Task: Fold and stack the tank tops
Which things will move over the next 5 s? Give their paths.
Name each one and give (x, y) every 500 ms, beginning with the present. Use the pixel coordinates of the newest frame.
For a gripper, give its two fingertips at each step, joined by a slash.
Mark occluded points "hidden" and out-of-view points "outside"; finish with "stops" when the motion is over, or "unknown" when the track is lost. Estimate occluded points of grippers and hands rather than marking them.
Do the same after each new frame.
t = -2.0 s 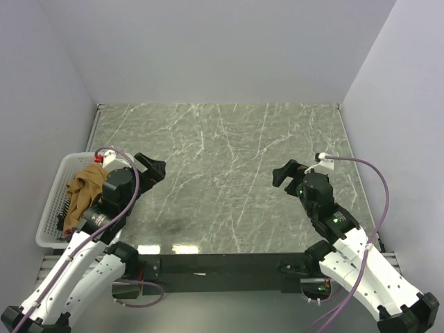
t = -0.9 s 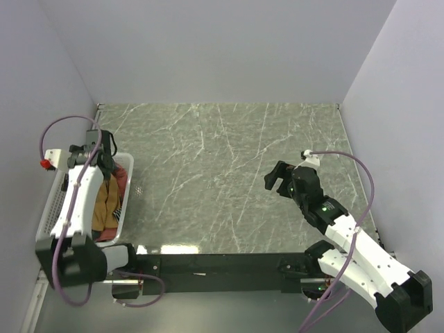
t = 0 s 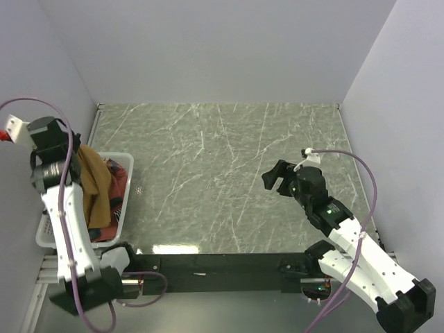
brown tank top: (92, 186) (152, 121) (237, 164) (232, 171) (231, 172) (232, 171) (233, 169) (241, 173) stops
robot's left gripper: (69, 136)/(69, 136) (147, 75)/(147, 75) (196, 120)/(203, 116) (186, 150)/(198, 143) (183, 175)/(191, 171) (192, 179)/(200, 175) (196, 174)/(196, 174) (213, 167)/(218, 165) (206, 180)/(212, 177) (211, 178)/(212, 177) (209, 163)/(209, 163)
robot's right gripper: (264, 175)/(282, 179) (268, 161)/(286, 165) (267, 161)/(286, 168) (257, 204)/(270, 209) (250, 209)/(255, 210) (266, 180)/(266, 180) (286, 161)/(286, 161) (291, 153)/(291, 153) (293, 151)/(293, 151) (294, 151)/(294, 151) (299, 151)/(299, 151)

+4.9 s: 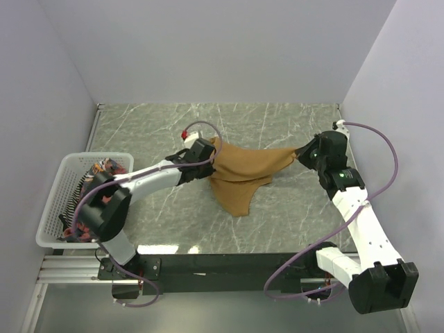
brown tank top: (243, 172) (237, 164) (239, 173) (239, 173) (239, 173) (239, 173) (240, 173) (239, 159) (234, 140) (234, 73) (229, 120)
robot's left gripper: (210, 170)/(210, 170) (197, 148)/(197, 148) (193, 180)/(200, 176) (205, 191)/(211, 189) (199, 192)/(205, 191) (203, 191)/(207, 190) (205, 190)/(205, 190) (187, 121)/(187, 121) (167, 80)/(167, 80) (165, 26)/(165, 26) (172, 123)/(172, 123)
robot's right gripper: (298, 151)/(298, 151) (303, 143)/(303, 143) (298, 158)/(298, 158) (299, 158)/(299, 158) (301, 159)/(301, 159) (301, 160)/(301, 160) (302, 160)/(302, 160) (322, 121)/(322, 121) (324, 99)/(324, 99) (303, 28)/(303, 28) (286, 129)/(286, 129)

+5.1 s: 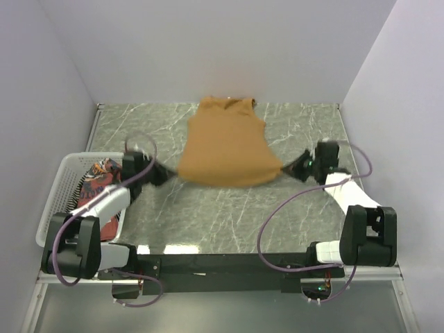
brown tank top: (227, 147) (227, 166) (228, 169) (229, 171) (229, 171) (229, 171) (229, 171) (231, 171) (227, 172) (225, 173) (223, 173)
robot's left gripper: (177, 172)/(177, 172) (179, 197)/(179, 197) (173, 190)/(181, 184) (178, 161)/(181, 159) (178, 154)/(181, 151) (178, 153)/(182, 151) (178, 154)/(182, 151) (182, 152)/(186, 149) (183, 150)/(183, 150) (170, 151)/(170, 151) (190, 135)/(190, 135)
robot's right gripper: (282, 168)/(282, 168) (290, 200)/(291, 200) (277, 194)/(285, 199) (199, 206)/(204, 206) (178, 214)/(182, 214) (181, 220)/(185, 219) (194, 216)/(194, 216) (191, 214)/(191, 214) (186, 216)/(186, 216) (177, 224)/(177, 224) (201, 213)/(201, 213)

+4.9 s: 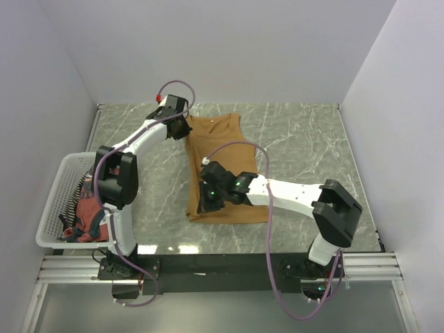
brown tank top: (223, 173) (223, 173) (223, 173) (222, 174) (217, 176) (214, 177) (214, 177) (214, 175) (215, 174) (217, 165) (221, 166)
robot's left gripper: (187, 134)/(187, 134) (203, 143)/(203, 143) (203, 145)/(203, 145) (160, 146)/(172, 136) (156, 178)/(169, 168) (156, 206)/(165, 197) (157, 221)/(166, 214) (163, 227)/(169, 223) (169, 229)/(169, 229) (176, 196)/(176, 196) (178, 199)/(178, 199)
robot's right gripper: (198, 213)/(198, 213) (216, 220)/(216, 220) (217, 217)/(217, 217) (172, 219)/(177, 217) (235, 199)/(242, 199) (272, 214)/(280, 218) (270, 215)/(270, 215) (273, 192)/(273, 192) (273, 193)/(273, 193) (277, 179)/(277, 179) (288, 186)/(288, 186)

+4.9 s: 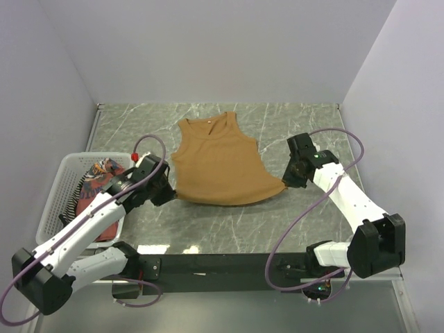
brown tank top: (221, 164) (225, 171) (229, 176) (231, 179) (232, 184) stops
robot's left gripper: (176, 196)/(176, 196) (180, 209)/(180, 209) (180, 222)/(180, 222) (184, 225)/(184, 225) (179, 219)/(190, 211) (182, 189)/(189, 185) (175, 172)/(182, 168) (177, 166)/(183, 163) stops
robot's right gripper: (287, 185)/(287, 185) (293, 188)/(293, 188) (301, 197)/(301, 197) (304, 203)/(305, 203) (300, 191)/(309, 192) (258, 185)/(265, 186) (220, 216)/(226, 215) (198, 238)/(204, 235) (192, 244)/(199, 242) (199, 243)/(199, 243) (198, 242)/(198, 242)

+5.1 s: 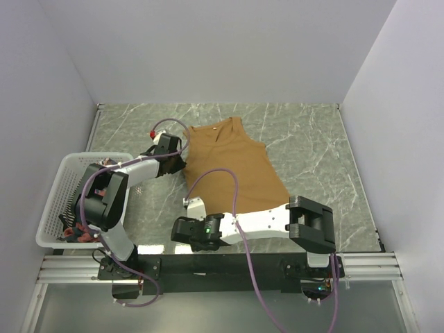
brown tank top: (232, 184) (227, 185) (222, 185) (224, 185) (227, 186) (229, 187) (230, 187) (230, 187) (230, 187) (221, 183) (217, 181)
robot's left gripper: (181, 167)/(184, 166) (172, 168)/(172, 168) (168, 158)/(168, 158) (189, 154)/(189, 154) (202, 157)/(202, 157) (206, 160)/(206, 160) (210, 160)/(211, 160) (204, 154)/(215, 150) (195, 155)/(195, 155) (195, 145)/(196, 145) (189, 128)/(202, 124)
robot's right gripper: (197, 242)/(197, 242) (186, 243)/(186, 243) (187, 239)/(187, 239) (206, 234)/(206, 234) (223, 235)/(223, 235) (229, 238)/(229, 238) (231, 238)/(231, 238) (230, 231)/(236, 231) (215, 230)/(221, 228) (191, 231)/(198, 229) (184, 210)/(195, 208)

